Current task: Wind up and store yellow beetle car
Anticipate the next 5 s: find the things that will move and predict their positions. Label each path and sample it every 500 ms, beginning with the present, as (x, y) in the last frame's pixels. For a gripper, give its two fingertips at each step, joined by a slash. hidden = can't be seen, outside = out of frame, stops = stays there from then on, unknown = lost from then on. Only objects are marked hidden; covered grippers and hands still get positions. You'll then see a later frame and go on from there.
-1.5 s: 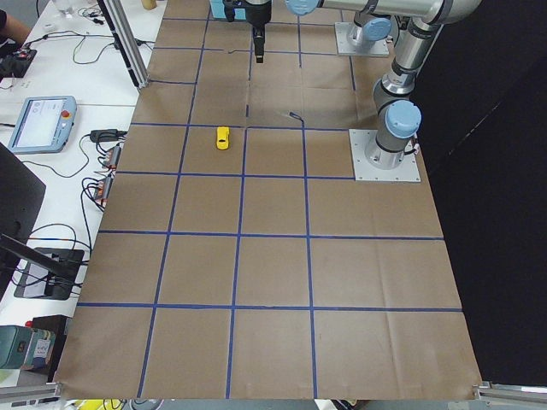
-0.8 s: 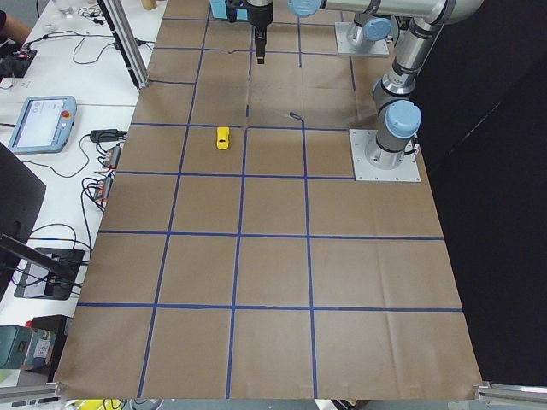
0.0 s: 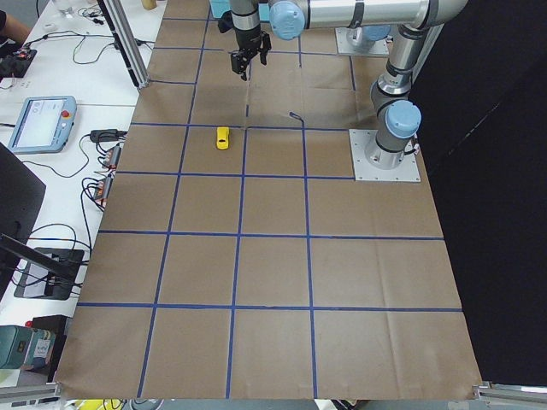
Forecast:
robot's left gripper: (245, 80)/(263, 66) (219, 102)/(243, 99) (207, 127)/(229, 127) (208, 132)/(229, 132) (214, 136)/(232, 135) (219, 137)/(230, 136) stops

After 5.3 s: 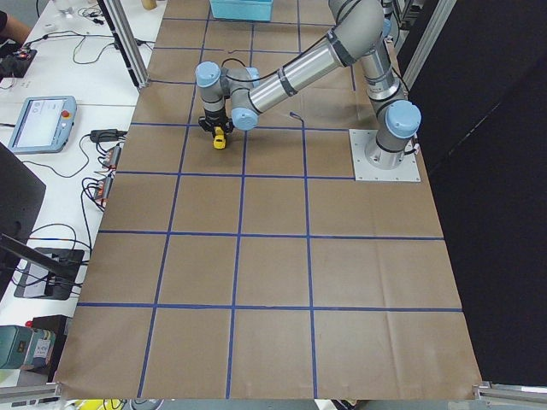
yellow toy beetle car: (219, 138) (219, 140) (219, 142) (218, 146) (218, 150) (220, 143) (222, 137) (224, 118) (228, 91) (231, 67) (231, 67)
robot's left gripper: (217, 136)/(226, 136) (216, 136)/(226, 137) (216, 139)/(226, 140) (215, 142)/(225, 143) (216, 148)/(226, 149) (215, 151)/(225, 151) (210, 142)/(229, 142) (225, 100)/(246, 93) (244, 71)/(256, 54) (251, 65)/(254, 47) (252, 64)/(255, 46)

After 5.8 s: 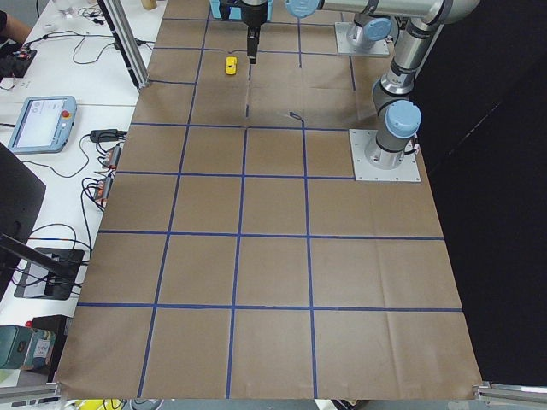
yellow toy beetle car: (231, 66) (231, 66) (231, 66) (231, 66) (231, 66) (231, 66) (229, 63) (222, 50) hidden hidden hidden
robot's right gripper: (262, 3)/outside (247, 32)/(228, 30) (239, 58)/(221, 56) (240, 65)/(222, 64) (241, 63)/(223, 62) (242, 64)/(225, 64) (239, 66)/(229, 65) (229, 48)/(220, 47) (225, 9)/(217, 8) outside outside

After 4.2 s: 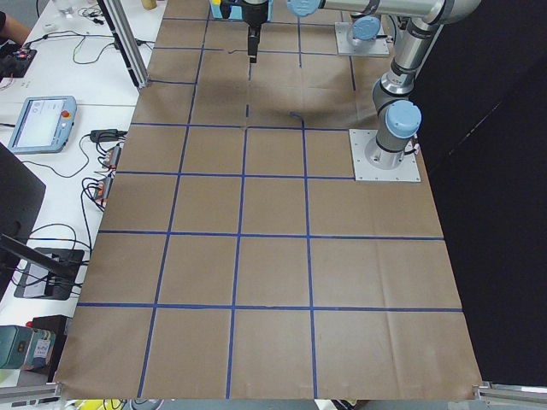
robot's right gripper: outside outside outside outside (242, 0)/outside (244, 2)/outside outside outside outside outside outside

